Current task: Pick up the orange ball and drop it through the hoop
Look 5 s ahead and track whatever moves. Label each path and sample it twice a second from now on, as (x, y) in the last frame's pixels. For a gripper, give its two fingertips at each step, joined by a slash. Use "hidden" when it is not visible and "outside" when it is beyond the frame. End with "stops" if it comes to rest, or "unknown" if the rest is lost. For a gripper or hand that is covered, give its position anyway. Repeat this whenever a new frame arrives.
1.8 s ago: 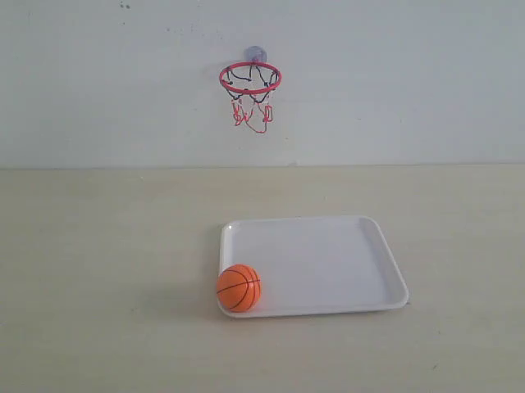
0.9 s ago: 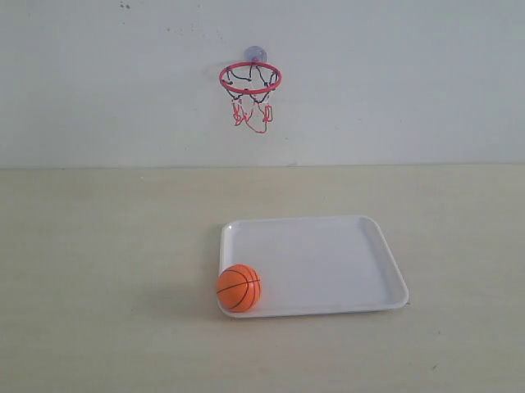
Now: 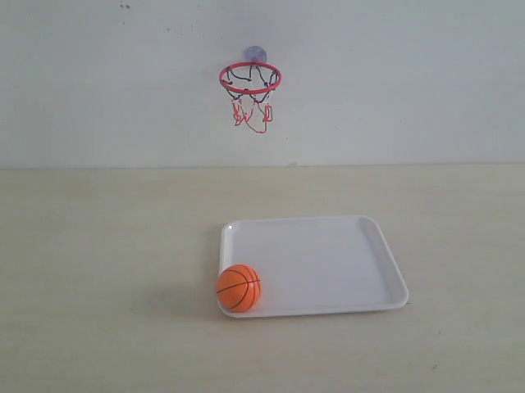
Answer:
robot's right gripper: outside outside outside (395, 232)/(396, 232) (224, 276)/(282, 250) (213, 285)/(280, 266) (202, 282)/(268, 268) (208, 280)/(256, 272) (205, 282)/(262, 272) (208, 290)/(264, 278) (220, 286)/(253, 281)

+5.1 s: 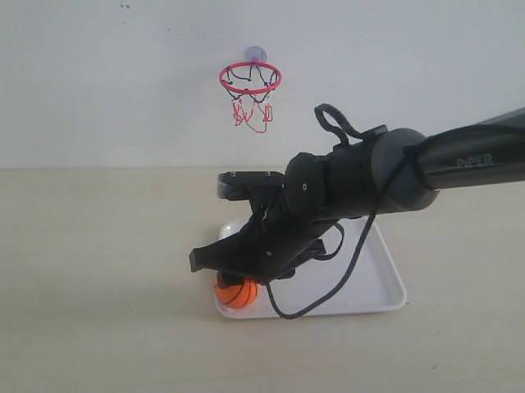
small orange basketball: (236, 286) (274, 192) (431, 152) (399, 138) (347, 99) (294, 60) (266, 43) (263, 43) (221, 114) (147, 163) (89, 183)
robot's right gripper: (219, 283)/(253, 278) (252, 194)/(284, 174) (411, 157)/(443, 132) (387, 134)/(418, 128) (310, 49)/(331, 53) (270, 26)/(294, 24) (254, 40)/(279, 38) (252, 39)/(276, 40) (253, 32)/(307, 40) (248, 32)/(302, 38) (279, 38)/(281, 39)

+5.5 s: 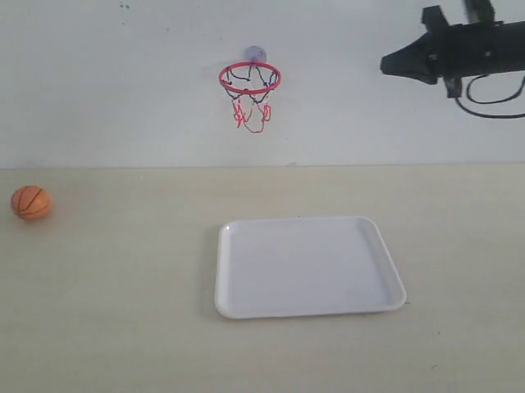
small orange basketball: (30, 203) (5, 216) hidden hidden hidden (14, 218) (7, 222) (0, 225) stops
robot's right gripper: (382, 67)/(382, 68) (428, 111)/(429, 113) (468, 127)/(469, 129) (465, 91)/(467, 93) (480, 141)/(483, 140) outside outside outside outside stops

